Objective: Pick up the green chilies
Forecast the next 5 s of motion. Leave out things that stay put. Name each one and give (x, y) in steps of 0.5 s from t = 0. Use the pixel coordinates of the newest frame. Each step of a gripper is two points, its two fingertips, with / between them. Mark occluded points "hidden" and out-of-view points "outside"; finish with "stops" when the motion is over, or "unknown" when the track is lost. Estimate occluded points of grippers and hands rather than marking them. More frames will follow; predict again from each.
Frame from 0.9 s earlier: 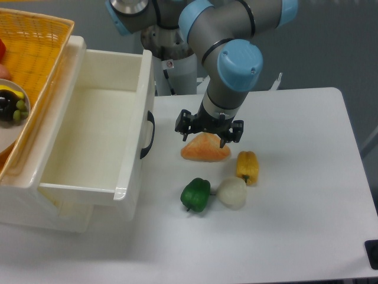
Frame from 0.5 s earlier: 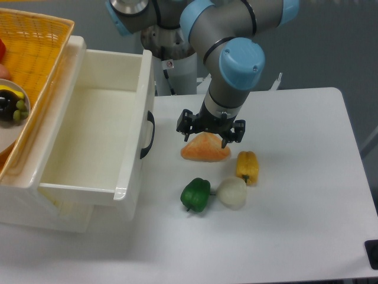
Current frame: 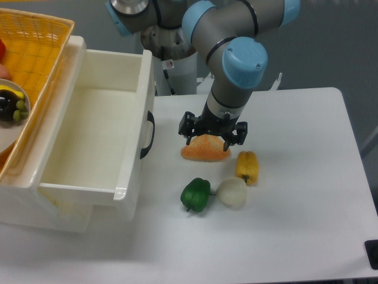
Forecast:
gripper: (220, 148)/(187, 142) (223, 150)/(189, 148) (226, 161)/(192, 156) (224, 174)/(192, 166) (215, 186)/(185, 177) (212, 193)/(182, 184) (211, 194)/(182, 185) (211, 197)/(183, 188) (211, 198)/(182, 189) (205, 198)/(186, 191) (207, 197)/(190, 192)

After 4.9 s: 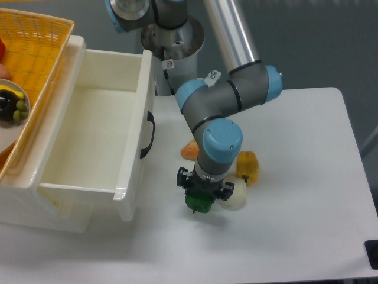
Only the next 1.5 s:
green bell pepper: (200, 196) (206, 182) (213, 164) (218, 157)
gripper: (206, 197)/(190, 192) (212, 181)/(196, 174) (219, 165)/(204, 156) (225, 157)/(208, 149)

